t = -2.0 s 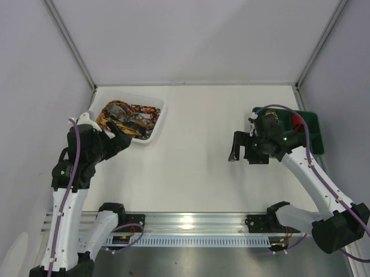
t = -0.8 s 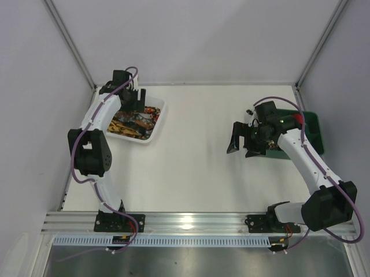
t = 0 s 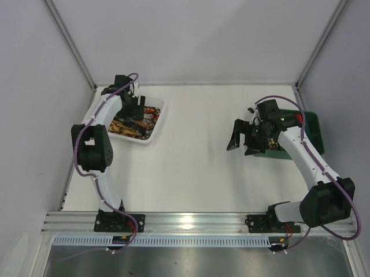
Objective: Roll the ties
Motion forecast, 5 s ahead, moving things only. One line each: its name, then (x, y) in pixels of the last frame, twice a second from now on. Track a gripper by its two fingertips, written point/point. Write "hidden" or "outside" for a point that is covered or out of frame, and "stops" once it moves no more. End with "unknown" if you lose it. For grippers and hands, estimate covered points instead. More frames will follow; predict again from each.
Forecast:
brown and grey floral tie: (128, 118) (129, 118) (131, 114) (138, 108) (147, 133) (144, 143) (143, 146) (144, 149) (148, 150) (160, 156) (196, 159)
robot's left gripper: (127, 119)/(142, 119) (137, 121)/(139, 121) (128, 93)/(128, 93) (128, 83)/(128, 83) (133, 125)/(133, 125) (130, 134)/(130, 134) (128, 138)/(128, 138) (130, 140)/(130, 140) (132, 139)/(132, 139) (143, 138)/(143, 138) (162, 147)/(175, 138)
robot's right gripper: (228, 149)/(245, 153) (227, 148)/(243, 153) (225, 147)/(241, 152) (216, 145)/(231, 149) (196, 121)/(199, 117) (180, 142)/(174, 132) (172, 139)/(166, 133) (165, 140)/(158, 135) (158, 142)/(158, 142) (185, 131)/(185, 131) (239, 136)/(239, 136)

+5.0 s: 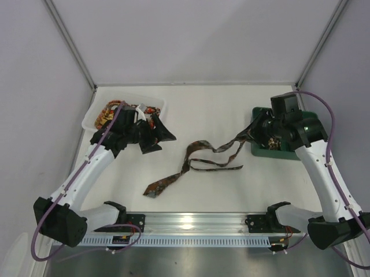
brown and grey floral tie: (195, 159) (201, 150) (202, 150) (201, 152) (197, 161) (192, 176) (195, 179) (201, 180) stops
robot's left gripper: (162, 147)/(175, 138) (173, 138)/(191, 140) (189, 135)/(201, 141) (189, 147)/(203, 153) (189, 162)/(189, 162) (173, 179)/(174, 179) (172, 156)/(185, 161) (189, 172)/(200, 178) (206, 188)/(211, 193) (210, 185)/(216, 190) (211, 184)/(217, 189)
robot's right gripper: (239, 136)/(239, 136) (243, 109)/(243, 109) (245, 112)/(245, 112) (246, 114)/(246, 114) (250, 119)/(250, 119) (263, 156)/(263, 156) (271, 174)/(271, 174) (269, 155)/(286, 168) (258, 137)/(275, 150) (253, 139)/(269, 151) (251, 139)/(267, 151)

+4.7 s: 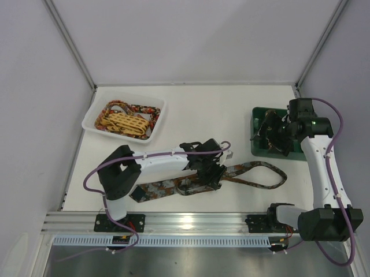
brown and grey floral tie: (201, 180) (200, 180) (200, 180) (198, 181) (198, 181) (195, 180) (192, 178) (190, 177) stops
robot's left gripper: (210, 184)/(217, 189) (212, 186)/(214, 189) (201, 184)/(201, 184) (150, 176)/(168, 175) (185, 180)/(185, 180) (181, 189)/(181, 189) (162, 179)/(162, 179) (147, 171)/(159, 166) (135, 192)/(146, 187) (137, 183)/(137, 183) (111, 178)/(127, 170)
robot's right gripper: (252, 139)/(268, 151) (251, 139)/(266, 151) (247, 139)/(263, 151) (234, 144)/(250, 153) (232, 161)/(234, 162) (231, 168)/(231, 168) (218, 176)/(218, 176) (213, 166)/(218, 166) (213, 163)/(220, 163) (214, 167)/(221, 167) (215, 168)/(221, 168)

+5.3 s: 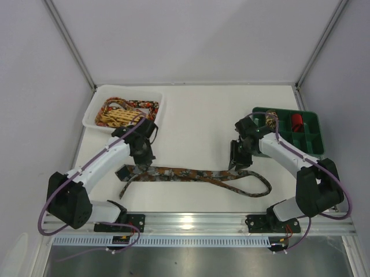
brown and grey floral tie: (187, 176) (187, 177) (165, 177) (156, 176) (157, 176) (159, 177) (163, 179) (164, 177) (162, 174) stops
robot's left gripper: (148, 165)/(148, 165) (166, 178)/(166, 178) (141, 179)/(141, 179) (129, 175)/(133, 172) (135, 168)/(142, 165) (137, 164)/(144, 161) (141, 163)/(148, 160) (145, 164)/(153, 162) (147, 164)/(156, 162) (164, 163)/(169, 162) (180, 159)/(180, 159)
robot's right gripper: (229, 168)/(235, 169) (231, 175)/(232, 175) (214, 174)/(220, 174) (230, 174)/(244, 176) (233, 180)/(242, 182) (239, 178)/(239, 178) (247, 185)/(247, 185) (243, 174)/(250, 171) (226, 147)/(246, 144) (229, 168)/(240, 172) (226, 159)/(226, 159)

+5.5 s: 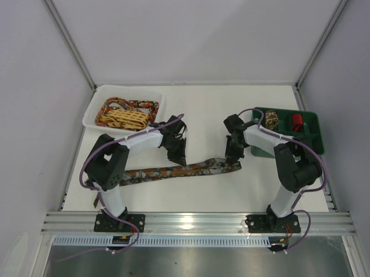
robot's left gripper: (185, 165)/(185, 165) (178, 171)/(178, 171) (174, 163)/(179, 164) (172, 168)/(176, 169) (134, 164)/(143, 161) (109, 180)/(110, 180) (98, 177)/(100, 175) (120, 160)/(122, 158) (176, 159)/(176, 159) (183, 147)/(185, 147) (184, 150)/(186, 150)
robot's right gripper: (229, 162)/(229, 162) (238, 164)/(238, 164) (230, 158)/(235, 158) (235, 173)/(238, 173) (236, 163)/(243, 164) (230, 154)/(238, 155) (226, 156)/(234, 157) (228, 160)/(237, 161) (227, 162)/(235, 163) (209, 142)/(225, 154) (206, 161)/(216, 172)

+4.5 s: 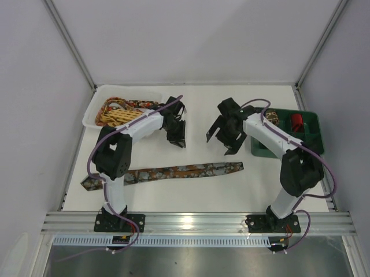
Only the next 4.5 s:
robot's left gripper: (183, 147)/(185, 147) (184, 150)/(186, 150) (183, 151)/(185, 151) (182, 152)/(185, 152) (182, 153)/(184, 153) (185, 155)/(185, 155) (183, 158)/(183, 158) (187, 150)/(187, 150) (195, 159)/(195, 159) (190, 163)/(190, 163)
robot's right gripper: (209, 142)/(225, 154) (206, 161)/(216, 172) (210, 172)/(214, 178) (211, 172)/(211, 172) (211, 165)/(212, 166) (209, 159)/(210, 160) (206, 152)/(212, 158) (211, 147)/(222, 154) (226, 154)/(226, 154) (226, 153)/(226, 153)

